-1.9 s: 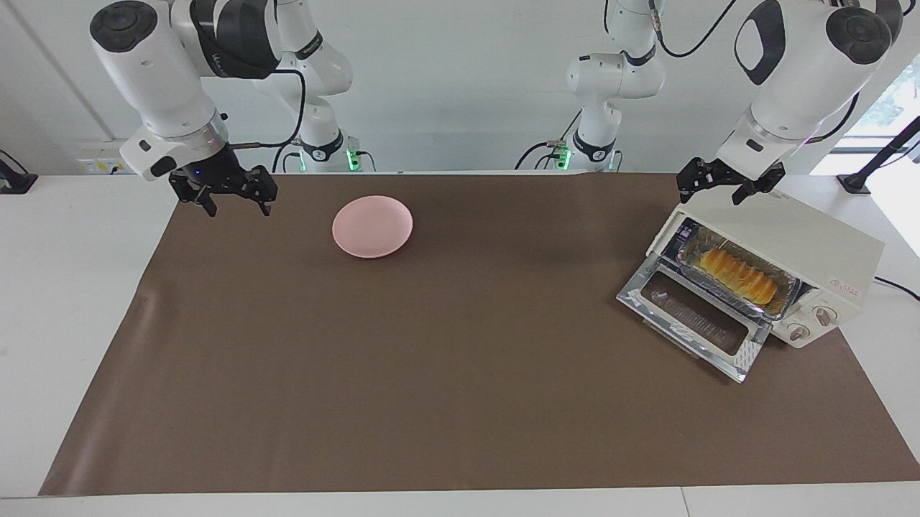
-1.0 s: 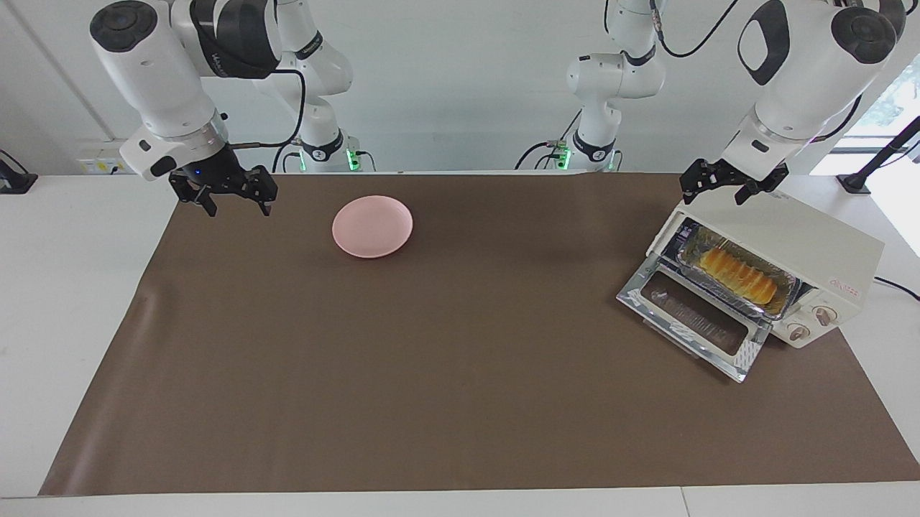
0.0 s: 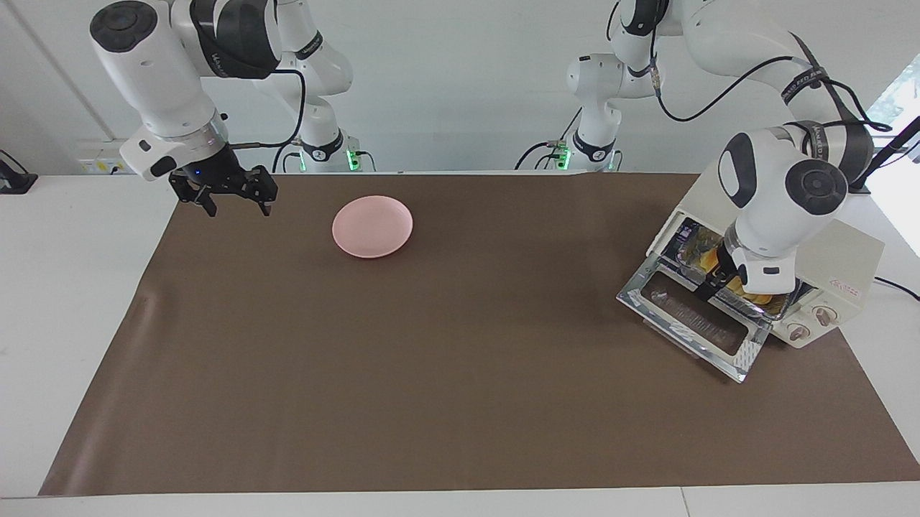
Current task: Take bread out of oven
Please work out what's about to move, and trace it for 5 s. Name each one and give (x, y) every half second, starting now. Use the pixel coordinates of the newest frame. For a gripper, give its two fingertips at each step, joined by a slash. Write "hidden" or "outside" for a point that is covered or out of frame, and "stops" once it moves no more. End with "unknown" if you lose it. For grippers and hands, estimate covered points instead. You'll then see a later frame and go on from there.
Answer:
ridged yellow bread loaf: (737, 276) (737, 276) hidden hidden (553, 303) (522, 304) (496, 303) stops
aluminium foil tray: (736, 274) (736, 274) (736, 274) (680, 281) (589, 293) (523, 297) (492, 295) stops
robot's left gripper: (704, 296)/(732, 266) (696, 306)/(721, 277) (697, 303)/(709, 287) (688, 306)/(689, 306) (566, 299)/(567, 299) (473, 287)/(474, 287) (462, 284)/(463, 284) (451, 284)/(475, 285) (562, 281)/(604, 274) (687, 220)/(727, 209) (681, 195)/(722, 183)
robot's right gripper: (215, 212)/(265, 212) (215, 212)/(265, 212) (215, 212)/(265, 212) (215, 212)/(265, 212) (215, 212)/(265, 212) (215, 212)/(265, 212) (215, 212)/(265, 212) (219, 212)/(269, 211) (267, 224)/(316, 217) (386, 262)/(430, 259) (439, 279)/(479, 283)

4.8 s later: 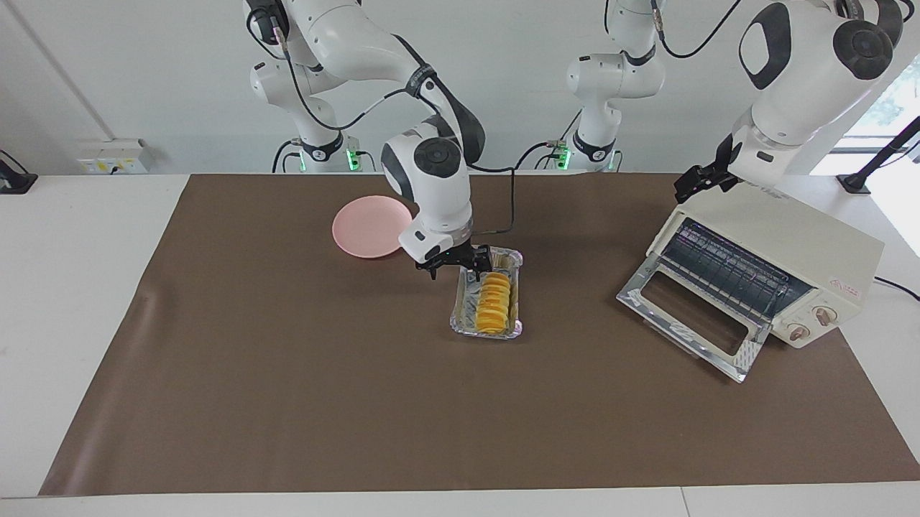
ridged yellow bread loaf: (493, 302) (493, 302) (493, 302) (434, 323) (383, 330) (366, 320) (364, 316) (364, 316) (364, 316) (366, 315) (354, 285)
aluminium foil tray: (487, 293) (487, 293) (486, 293) (427, 312) (375, 320) (357, 311) stops
robot's right gripper: (432, 275)/(473, 276) (439, 285)/(475, 291) (453, 286)/(464, 288) (420, 299)/(421, 299) (339, 313)/(339, 313) (329, 303)/(330, 303) (315, 303)/(346, 299) (337, 312)/(376, 309) (343, 316)/(378, 313) (362, 316)/(368, 315) (353, 284)/(356, 284)

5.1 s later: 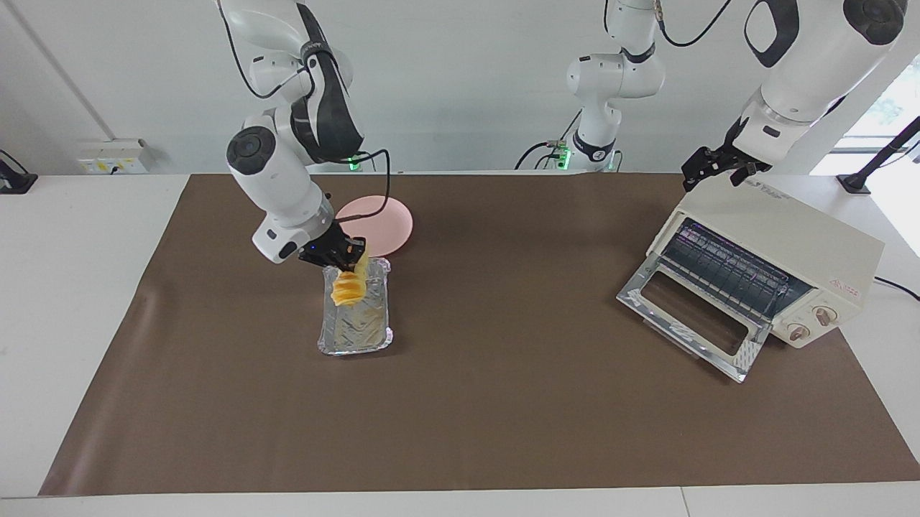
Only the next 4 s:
ridged yellow bread loaf: (351, 277) (358, 224) (363, 221) (371, 221) stops
robot's right gripper: (347, 268)/(350, 268) (356, 207)/(358, 206) (358, 211)/(361, 210) (374, 219)/(376, 219) (364, 220)/(388, 218) (310, 206)/(353, 202) (244, 202)/(295, 197) (229, 206)/(281, 202) (228, 205)/(279, 202)

